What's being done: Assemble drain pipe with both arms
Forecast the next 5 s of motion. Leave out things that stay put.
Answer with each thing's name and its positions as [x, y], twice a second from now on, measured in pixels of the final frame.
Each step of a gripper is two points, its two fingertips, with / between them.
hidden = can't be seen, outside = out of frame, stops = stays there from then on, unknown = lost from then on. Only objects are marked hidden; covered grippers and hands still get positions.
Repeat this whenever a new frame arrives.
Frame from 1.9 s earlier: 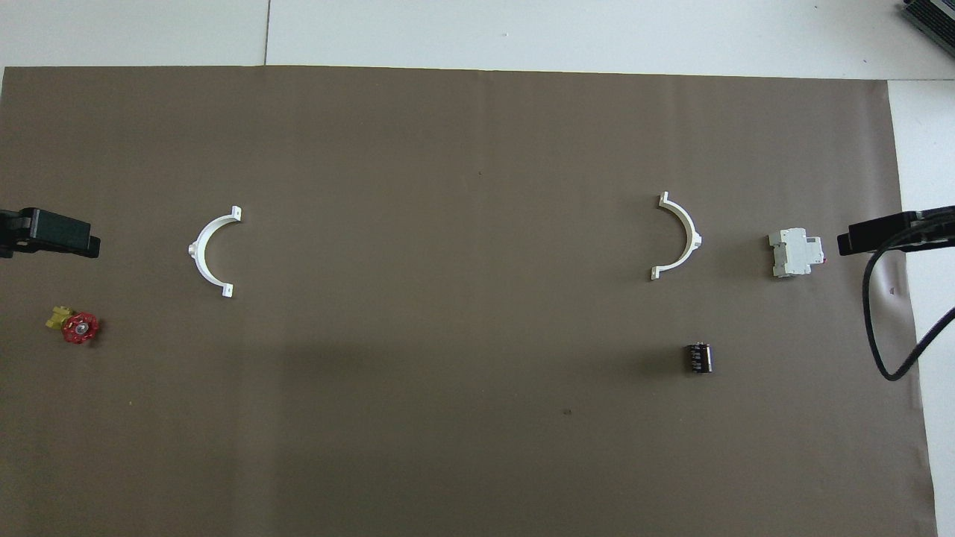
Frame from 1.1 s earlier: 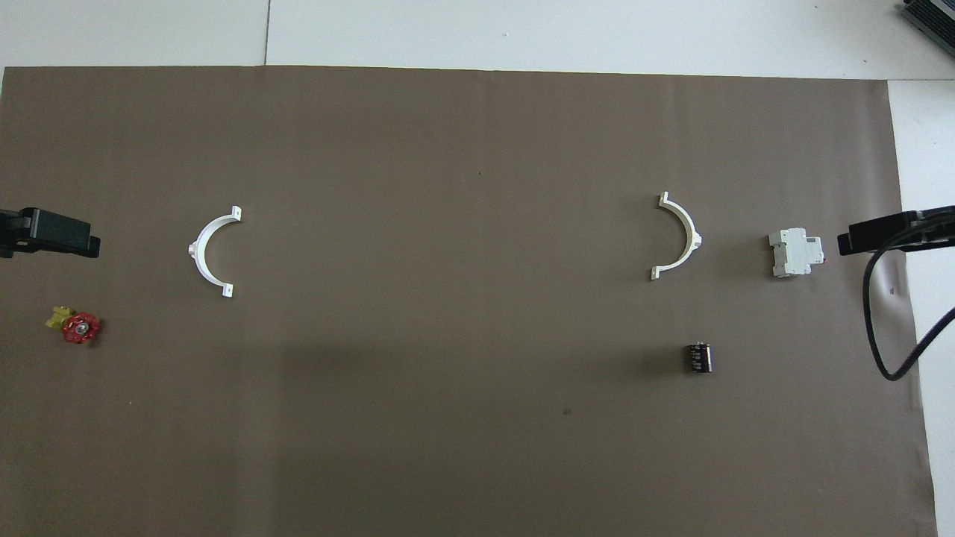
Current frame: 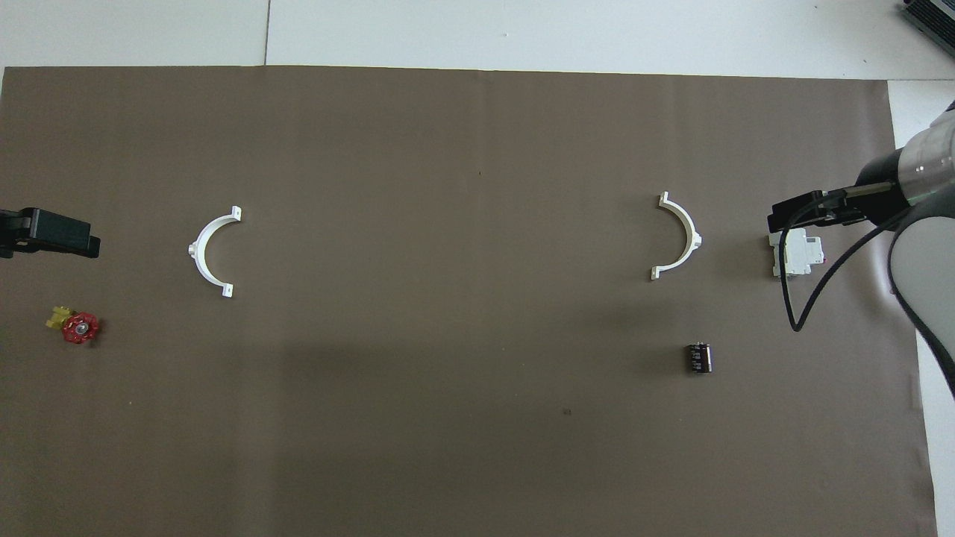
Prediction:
robot's right gripper: [832, 212]/[765, 220] [772, 196]/[712, 202] [726, 206]/[672, 212] [704, 218]/[657, 233] [702, 219]/[656, 236] [705, 223]/[661, 241] [710, 226]/[665, 243] [710, 228]/[666, 245] [703, 231]/[670, 243] [693, 235]/[683, 238] [691, 237]/[681, 240]

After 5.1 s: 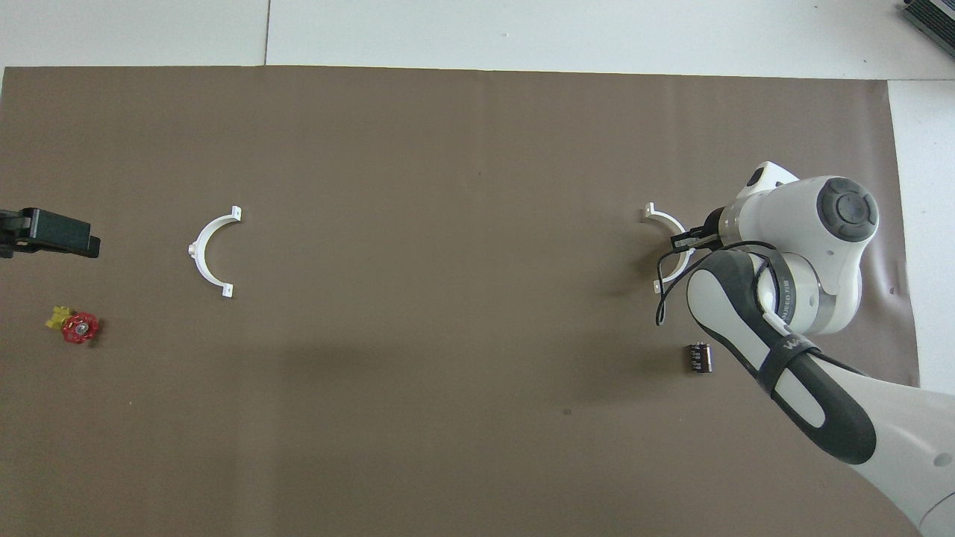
white half-ring pipe clamp: [670, 248] [668, 233] [607, 233] [554, 239] [536, 243] [531, 245] [522, 247] stops
robot's left gripper: [87, 245]/[4, 246] [87, 245]/[4, 246] [87, 245]/[4, 246] [81, 227]/outside [95, 209]/[22, 214] [141, 211]/[78, 217] [145, 217]/[83, 222] [149, 222]/[88, 227] [151, 223]/[91, 230] [158, 225]/[98, 231] [175, 227]/[118, 232]
robot's right gripper: [691, 237]/[680, 240] [688, 225]/[677, 227] [632, 233]/[621, 233] [579, 242]/[567, 241] [562, 245]/[551, 244] [552, 249]/[541, 248] [547, 249]/[536, 249] [548, 247]/[537, 247] [546, 249]/[535, 249] [541, 247]/[530, 247] [547, 247]/[523, 247]

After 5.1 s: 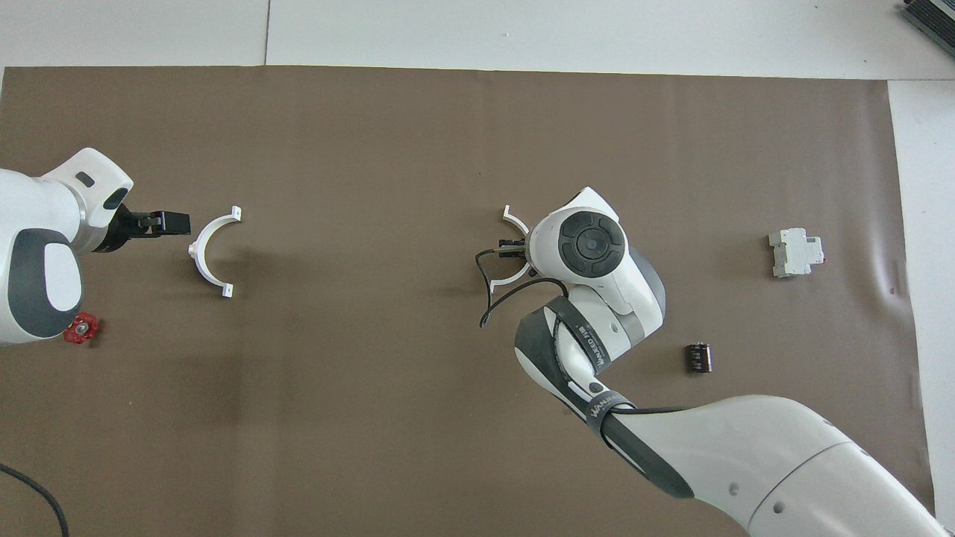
white half-ring pipe clamp: [215, 251] [215, 251] [214, 251] [212, 251] [212, 251] [212, 246] [246, 215] [320, 175] [417, 214] [452, 234] [466, 246]
robot's left gripper: [180, 224]/[123, 230] [212, 218]/[161, 219] [211, 218]/[161, 219] [214, 233]/[171, 235] [209, 240]/[165, 244] [203, 239]/[182, 241] [194, 198]/[182, 198] [300, 156]/[289, 151] [402, 191]/[392, 185] [439, 212]/[430, 206] [457, 228]/[448, 221]
robot's right gripper: [550, 247]/[521, 247] [565, 241]/[515, 240] [575, 234]/[521, 233] [609, 220]/[551, 222] [670, 201]/[612, 209] [736, 199]/[671, 206] [791, 214]/[717, 219] [862, 212]/[786, 219] [914, 236]/[836, 244] [913, 240]/[836, 249] [907, 240]/[832, 251]

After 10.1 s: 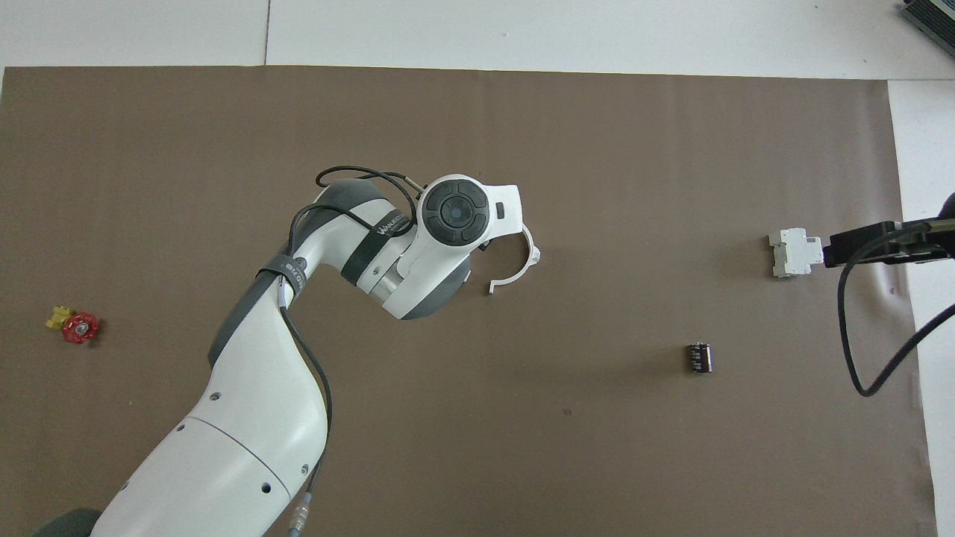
robot's left gripper: [458, 219]/[449, 212] [456, 220]/[448, 214] [456, 220]/[447, 214] [470, 234]/[441, 214] [474, 241]/[439, 218] [483, 247]/[442, 229] [489, 249]/[445, 233] [494, 249]/[449, 235] [499, 252]/[454, 238] [496, 247]/[449, 233] [473, 213]/[419, 199]

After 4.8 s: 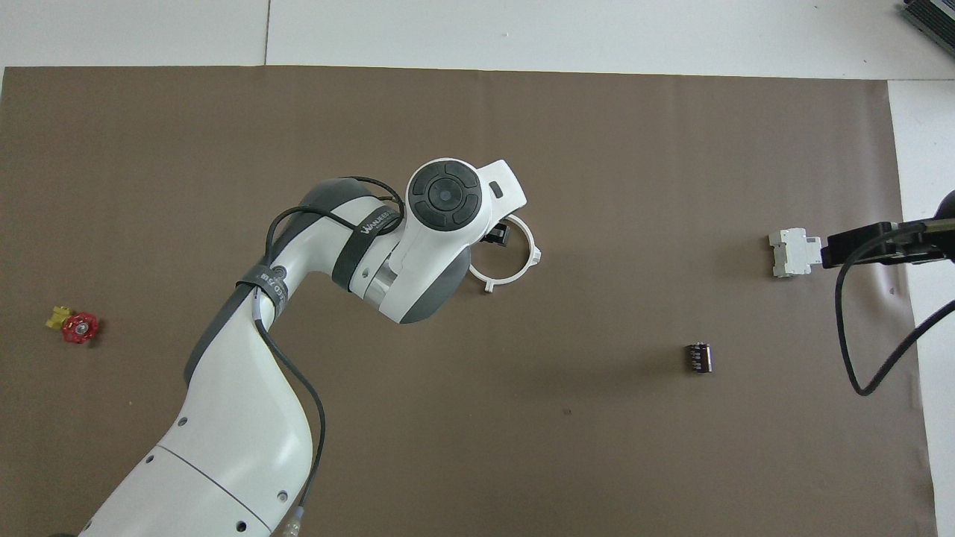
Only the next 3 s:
robot's left gripper: [486, 231]/[435, 217] [402, 182]/[343, 165] [250, 162]/[186, 138] [138, 196]/[64, 171] [103, 266]/[16, 257] [101, 254]/[18, 250] [99, 266]/[15, 260]

